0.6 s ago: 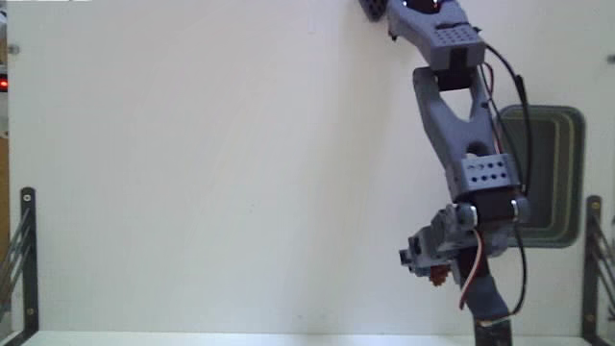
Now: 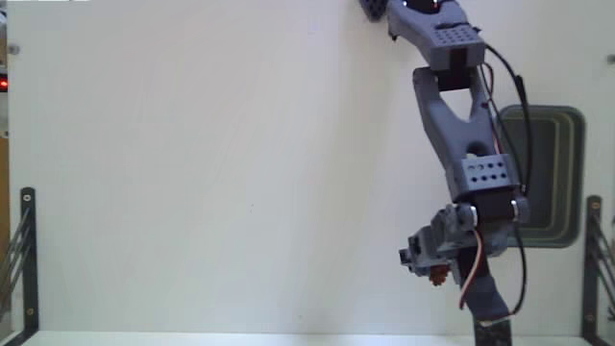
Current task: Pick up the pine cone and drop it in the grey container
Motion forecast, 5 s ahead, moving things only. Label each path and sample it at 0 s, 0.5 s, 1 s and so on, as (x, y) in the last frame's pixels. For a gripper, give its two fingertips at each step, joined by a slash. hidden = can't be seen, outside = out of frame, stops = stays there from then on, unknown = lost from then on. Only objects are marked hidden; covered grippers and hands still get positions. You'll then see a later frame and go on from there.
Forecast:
brown pine cone: (435, 260) (448, 251) (466, 238) (492, 222) (518, 205) (532, 193) (538, 190) (537, 199) (534, 206) (529, 205) (527, 205)
gripper: (453, 271)/(448, 242) (464, 265)/(458, 237) (490, 252)/(481, 224) (519, 233)/(507, 206) (543, 212)/(528, 187) (557, 196)/(539, 172) (564, 193)/(545, 169) (565, 191)/(526, 143) (568, 190)/(510, 117) stops

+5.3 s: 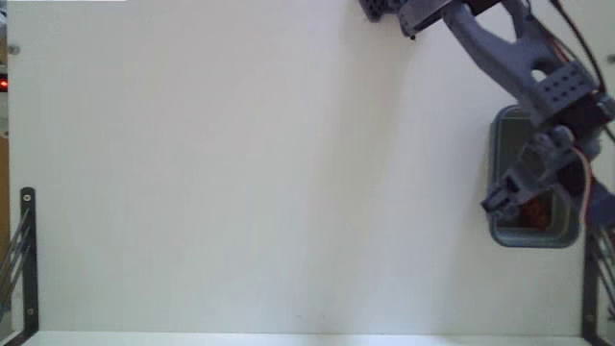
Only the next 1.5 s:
gripper: (553, 188)/(500, 113) (521, 187)/(477, 108) (479, 177)/(450, 95) (443, 161)/(429, 79)

